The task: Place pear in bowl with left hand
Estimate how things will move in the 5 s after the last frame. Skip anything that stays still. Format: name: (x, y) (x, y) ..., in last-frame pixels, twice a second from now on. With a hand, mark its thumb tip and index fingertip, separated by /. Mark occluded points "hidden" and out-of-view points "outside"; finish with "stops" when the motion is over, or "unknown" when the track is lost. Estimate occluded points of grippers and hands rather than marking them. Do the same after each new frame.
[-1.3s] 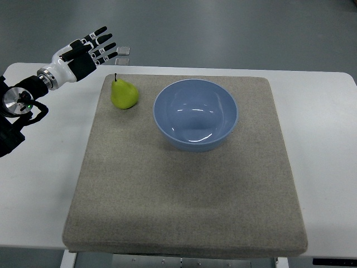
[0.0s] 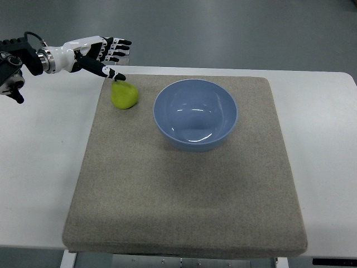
green pear: (124, 94) (124, 94) (124, 94) (124, 94) (122, 94) (144, 98) (170, 103) (196, 108) (200, 119) (197, 127) (196, 129)
black and white robot hand: (125, 78)/(131, 42) (121, 97)/(140, 61) (121, 106)/(143, 71) (117, 111)/(138, 78) (119, 111)/(136, 86) (138, 114)/(158, 92) (162, 119)/(186, 98) (185, 124)/(214, 104) (180, 95)/(207, 64) (143, 36)/(142, 12) (112, 39)/(118, 17)

